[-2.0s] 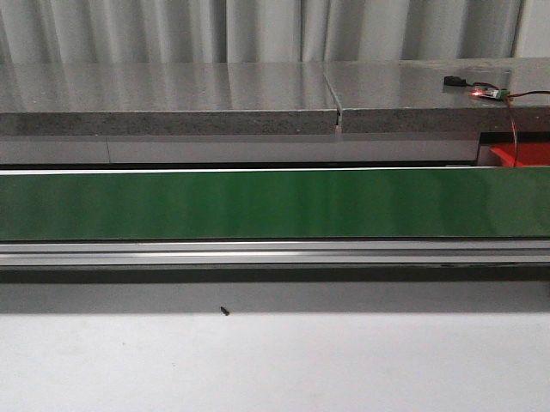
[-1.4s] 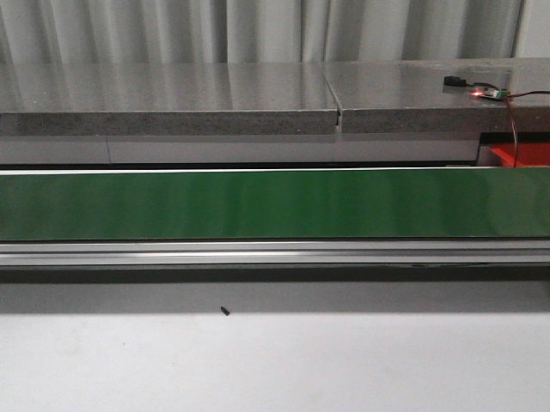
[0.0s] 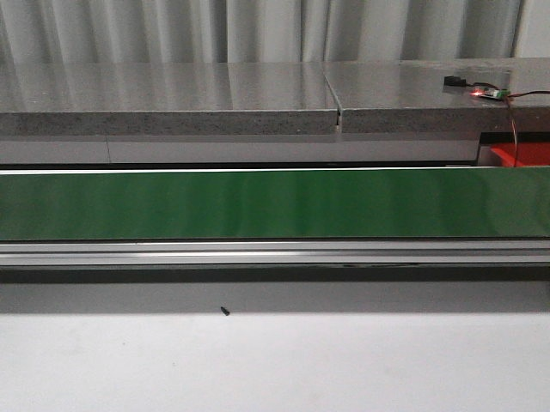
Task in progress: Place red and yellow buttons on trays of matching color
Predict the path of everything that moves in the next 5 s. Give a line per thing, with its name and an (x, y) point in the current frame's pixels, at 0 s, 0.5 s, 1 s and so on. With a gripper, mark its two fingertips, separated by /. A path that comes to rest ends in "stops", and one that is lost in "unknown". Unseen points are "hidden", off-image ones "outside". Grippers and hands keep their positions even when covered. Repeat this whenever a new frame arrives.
red push button: hidden hidden hidden (3, 179) (12, 172) (31, 171) (50, 171) (70, 170) (92, 170) (113, 170) (134, 170)

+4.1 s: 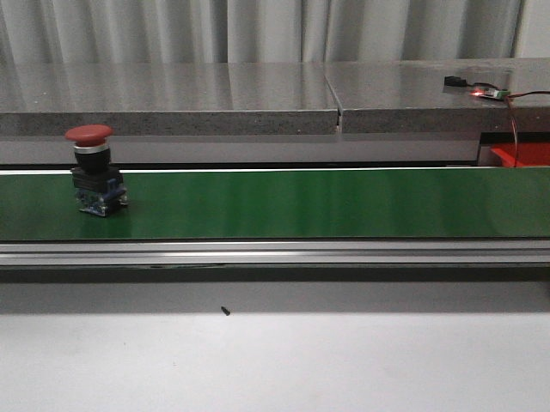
red push button: (96, 170) (117, 170) (138, 170) (159, 170) (182, 169) (204, 169) (225, 169) (246, 169) (269, 169) (292, 142) (360, 97)
yellow push button: hidden hidden hidden hidden hidden hidden (4, 173) (17, 173) (36, 173) (57, 173) (79, 173)
robot's right gripper: outside outside outside outside outside (392, 53)/(444, 56) (339, 63)/(390, 67) (289, 140)/(336, 135) (258, 148)/(302, 143) (264, 158)/(290, 154) (330, 75)/(358, 75)

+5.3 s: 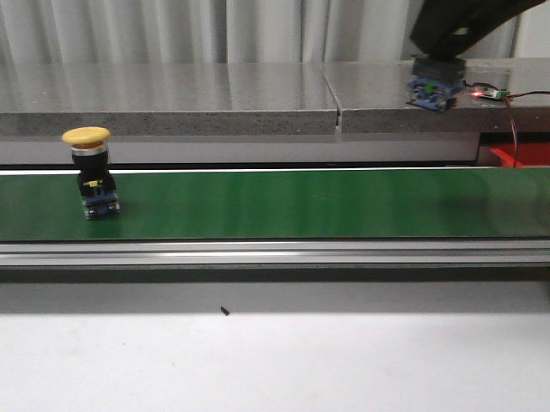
yellow push button: (93, 173) (117, 173) (140, 172) (163, 172) (186, 172) (206, 172) (226, 172) (247, 172) (269, 171) (293, 171) (316, 170)
robot's right gripper: (429, 39)/(457, 41) outside outside outside outside outside outside outside outside outside (371, 136)/(408, 133)

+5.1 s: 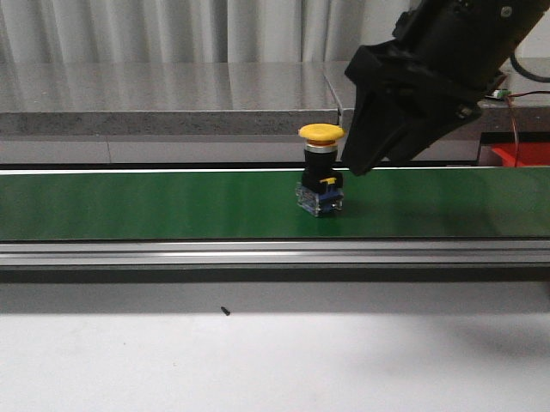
yellow push button: (321, 170) (333, 170) (344, 170) hidden hidden hidden hidden hidden hidden hidden hidden
robot's right gripper: (361, 158)/(396, 154) (325, 141)/(359, 140) (334, 136)/(363, 135) outside outside outside outside outside outside outside outside

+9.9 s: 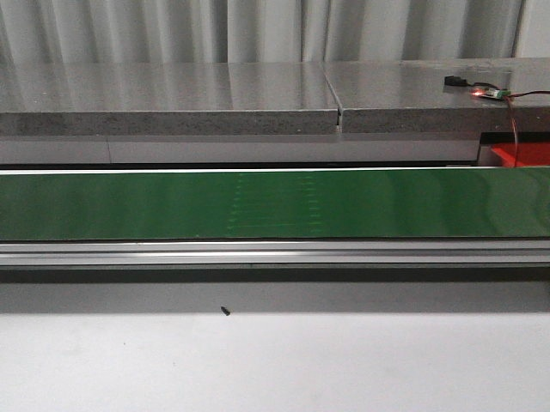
red push button: hidden hidden hidden hidden hidden hidden hidden hidden (2, 191) (7, 182) (23, 180)

